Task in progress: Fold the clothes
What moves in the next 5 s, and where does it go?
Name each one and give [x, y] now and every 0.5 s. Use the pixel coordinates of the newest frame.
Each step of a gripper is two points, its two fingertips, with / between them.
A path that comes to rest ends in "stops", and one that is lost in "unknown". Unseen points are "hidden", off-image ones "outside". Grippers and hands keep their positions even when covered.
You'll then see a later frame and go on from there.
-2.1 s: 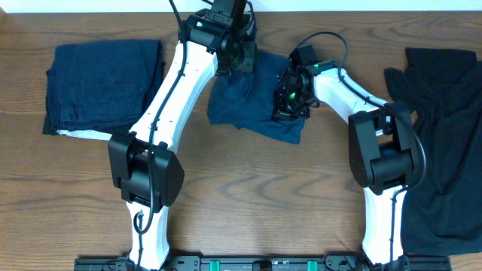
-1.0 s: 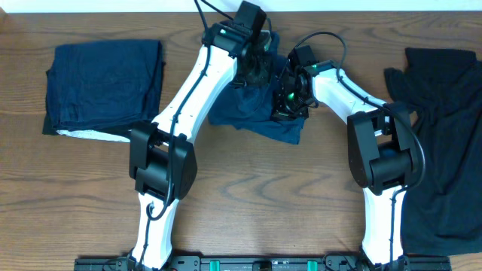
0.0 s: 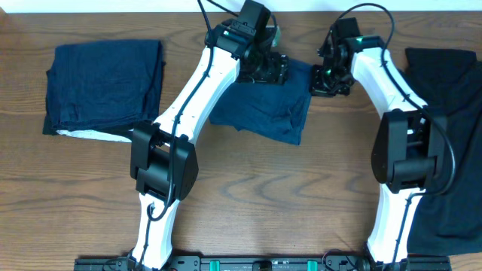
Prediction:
folded navy shorts: [263, 95] [264, 96] [264, 96] [267, 96] [270, 96] [268, 96] [262, 95] [256, 94] [253, 94] stops
robot's left gripper: [263, 74]/[288, 77] [271, 84]/[272, 85] [277, 108]/[277, 108] [276, 109]/[277, 109] [275, 123]/[277, 123] [255, 126]/[258, 127] [226, 110]/[229, 111] [212, 91]/[230, 94] [192, 104]/[210, 101] stops
robot's right gripper: [313, 93]/[313, 93] [307, 76]/[307, 76] [293, 73]/[295, 73] [303, 69]/[315, 67] [307, 66]/[317, 64] [297, 83]/[306, 81] [301, 101]/[311, 100] [297, 95]/[307, 95] [285, 95]/[295, 94] [282, 108]/[292, 108] [285, 104]/[294, 107]

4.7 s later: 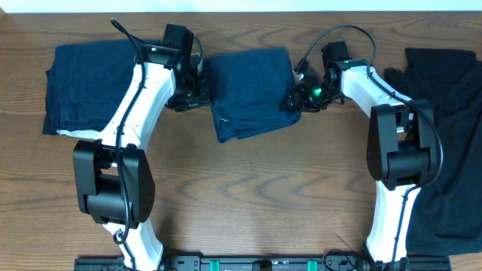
folded navy shorts: [251, 93] [249, 93] [247, 92] [246, 91] [246, 91] [240, 90] [239, 90] [237, 90] [236, 89] stops
robot's left gripper: [195, 105]/[213, 102] [195, 105]/[213, 102] [195, 106]/[213, 103] [195, 106]/[213, 103] [195, 106]/[213, 103] [195, 106]/[213, 103] [195, 106]/[213, 103] [195, 106]/[213, 103] [195, 106]/[213, 103] [195, 124]/[196, 123] [204, 128]/[205, 127]
robot's right gripper: [280, 108]/[290, 109] [286, 102]/[296, 107] [278, 103]/[290, 107] [276, 95]/[286, 102] [274, 93]/[285, 101] [263, 101]/[277, 108] [268, 98]/[273, 101] [267, 94]/[270, 96] [264, 93]/[264, 93] stops

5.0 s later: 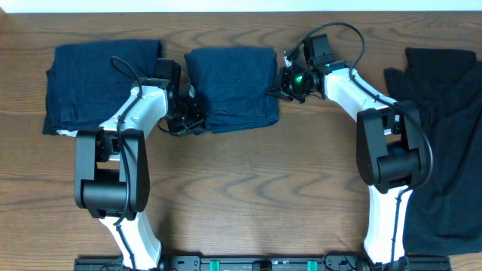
folded navy shorts: [233, 89] [233, 88] [233, 88] [236, 89] [241, 90] stops
robot's left gripper: [204, 128]/[205, 127] [203, 126]/[204, 126] [203, 126]/[204, 126] [203, 126]/[204, 126] [203, 126]/[204, 125] [196, 130]/[209, 124] [176, 106]/[196, 98] [197, 108]/[216, 103] [198, 115]/[218, 111] [206, 116]/[223, 113] [216, 115]/[217, 115]
robot's right gripper: [266, 92]/[266, 92] [266, 92]/[266, 92] [265, 91]/[265, 91] [270, 92]/[270, 92] [274, 99]/[275, 100] [268, 96]/[288, 104] [299, 92]/[323, 101] [308, 93]/[334, 101] stops

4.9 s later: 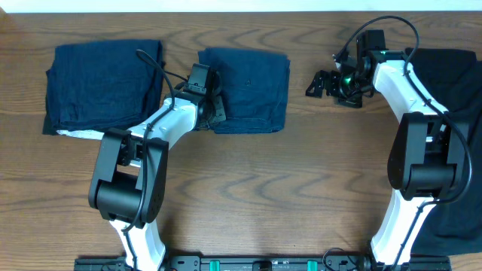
robot's left gripper: [215, 116]/[216, 115] [206, 115]/[207, 115] [183, 112]/[206, 112] [190, 110]/[212, 104] [192, 117]/[214, 110] [203, 117]/[208, 115] [200, 119]/[219, 113] [196, 108]/[222, 102] [197, 112]/[223, 106] [210, 112]/[223, 110] [216, 112]/[217, 112]

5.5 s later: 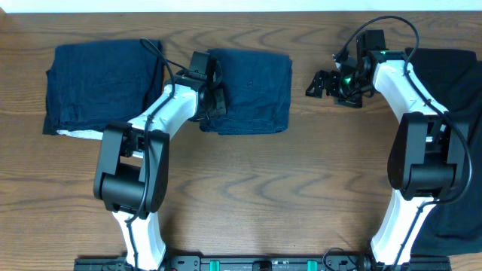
folded navy shorts: [248, 92] [233, 98] [227, 99] [227, 99] [227, 99] [227, 99] [225, 100] stops
robot's left gripper: [216, 111]/[217, 111] [199, 116]/[200, 116] [168, 118]/[200, 116] [180, 115]/[212, 109] [185, 117]/[215, 112] [185, 117]/[216, 113] [181, 117]/[213, 113] [175, 114]/[208, 113] [172, 106]/[206, 104] [173, 112]/[205, 109] [178, 115]/[209, 112]

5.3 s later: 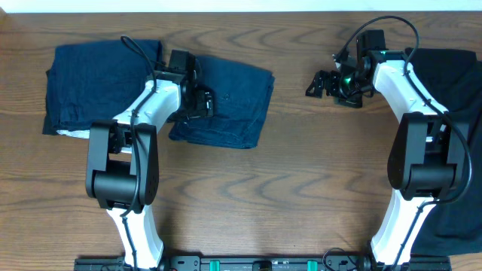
folded navy shorts: [223, 101] [222, 100] [208, 90] [152, 63] [120, 55] [108, 57] [102, 63] [102, 70] [102, 72] stops
robot's left gripper: [182, 116]/[209, 113] [199, 115]/[201, 115] [188, 94]/[190, 94] [140, 74]/[142, 73] [112, 70]/[114, 69] [86, 74]/[88, 73] [80, 81]/[81, 81] [52, 91]/[83, 81] [73, 67]/[74, 66] [127, 93]/[127, 93] [109, 77]/[109, 76]

